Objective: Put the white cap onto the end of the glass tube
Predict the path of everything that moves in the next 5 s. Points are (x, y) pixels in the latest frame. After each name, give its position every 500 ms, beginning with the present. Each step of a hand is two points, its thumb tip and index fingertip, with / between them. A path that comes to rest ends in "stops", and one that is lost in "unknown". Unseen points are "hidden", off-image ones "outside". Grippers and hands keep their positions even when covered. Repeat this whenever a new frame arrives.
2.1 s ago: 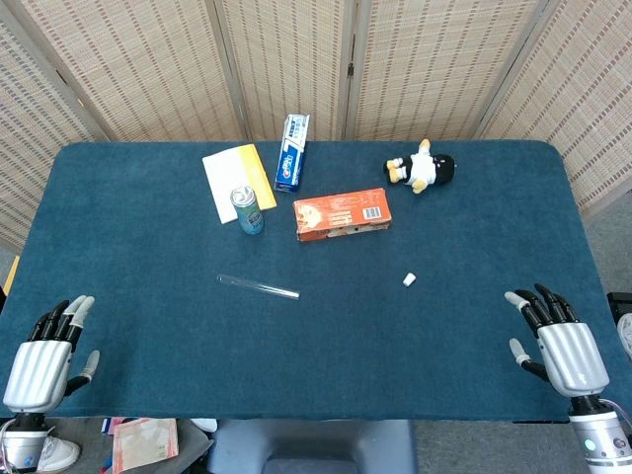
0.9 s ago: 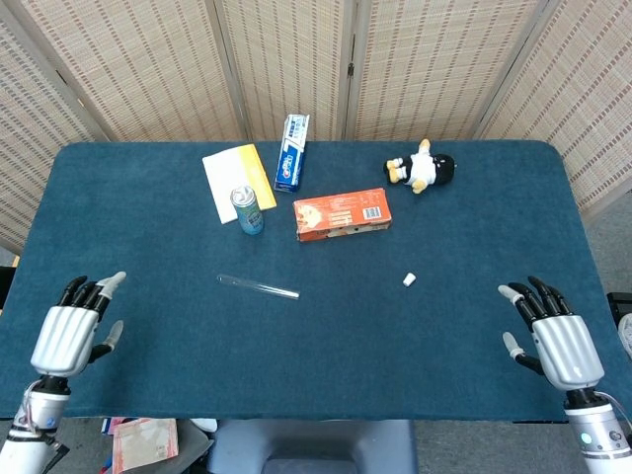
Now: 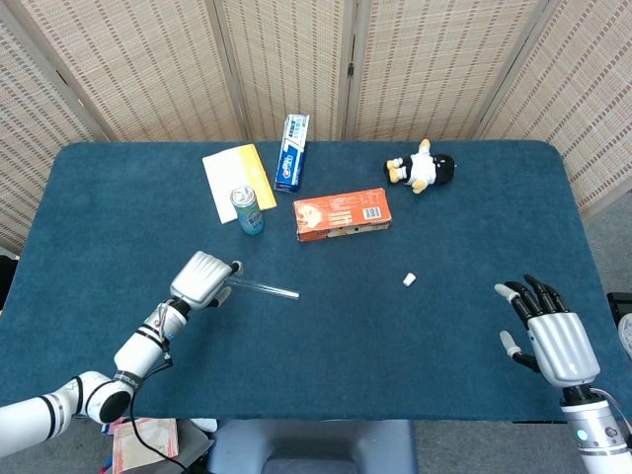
clear glass tube: (259, 286) (259, 286) (259, 287) (260, 289) (260, 289) (258, 286) (247, 280) (230, 285) (224, 291) (224, 298) (223, 299)
left robot hand: (229, 289)/(240, 269) (251, 291)/(261, 271) (261, 292)/(269, 272) (265, 296)/(274, 277) (266, 295)/(274, 277) (264, 292)/(271, 275) (253, 286)/(257, 272) (236, 291)/(239, 277) (230, 298)/(233, 285) (231, 304)/(234, 291) (230, 305)/(233, 292)
right robot hand: (503, 333)/(496, 286) (507, 333)/(501, 287) (511, 334)/(505, 288) (513, 334)/(508, 288) (515, 335)/(511, 287) (516, 334)/(512, 287) (506, 323)/(497, 280) (471, 300)/(454, 271) (446, 288)/(428, 269) (433, 285)/(417, 271) (427, 288)/(410, 275)

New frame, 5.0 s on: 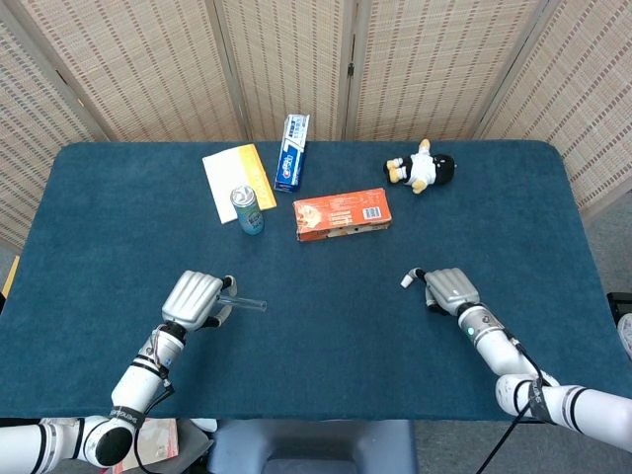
small white cap: (407, 281) (402, 287) (403, 286) (403, 286) (403, 286) (403, 286) (403, 286) (403, 286) (403, 286) (399, 284) (376, 276)
right robot hand: (427, 288)/(410, 275) (424, 299)/(404, 285) (433, 287)/(414, 267) (433, 276)/(413, 238) (426, 307)/(406, 243) (418, 299)/(408, 267) (412, 296)/(405, 276) (405, 293)/(400, 278) (404, 291)/(400, 279) (399, 289)/(396, 277) (378, 282)/(374, 268)

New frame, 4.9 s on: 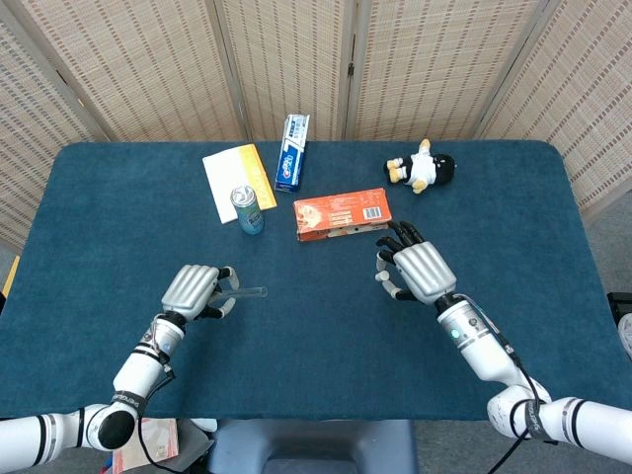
clear glass tube: (225, 294) (252, 290) (266, 288) (270, 290) (274, 292) (273, 294) (272, 295) (272, 295) (271, 292) (261, 287) (262, 291)
small white cap: (382, 276) (352, 274) (329, 282) (321, 286) (316, 286) (314, 287) (312, 289) (311, 289) (315, 293) (301, 294) (302, 299)
left robot hand: (234, 299)/(236, 286) (261, 294)/(264, 281) (274, 293)/(275, 280) (277, 295)/(280, 283) (281, 298)/(284, 285) (282, 300)/(285, 287) (282, 300)/(285, 287) (282, 299)/(285, 287) (279, 298)/(282, 286) (263, 293)/(266, 280) (267, 296)/(270, 284)
right robot hand: (384, 282)/(380, 269) (355, 280)/(350, 266) (333, 289)/(327, 276) (326, 292)/(319, 278) (321, 293)/(314, 278) (319, 295)/(312, 280) (316, 297)/(309, 281) (313, 298)/(307, 283) (316, 302)/(311, 285) (340, 301)/(315, 244) (379, 291)/(361, 230)

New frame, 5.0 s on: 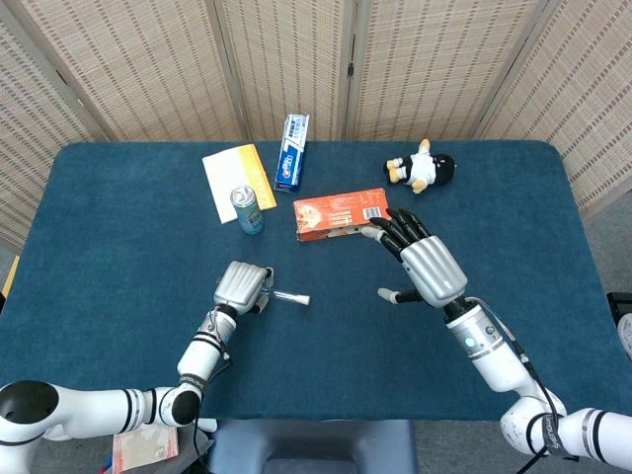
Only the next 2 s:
left robot hand: (267, 296)/(270, 284) (268, 300)/(272, 289) (250, 297)/(258, 272) (153, 296)/(157, 272) (100, 325)/(101, 294)
right robot hand: (379, 291)/(361, 230) (388, 288)/(375, 227) (415, 287)/(405, 228) (465, 298)/(456, 258) (496, 323)/(489, 286)

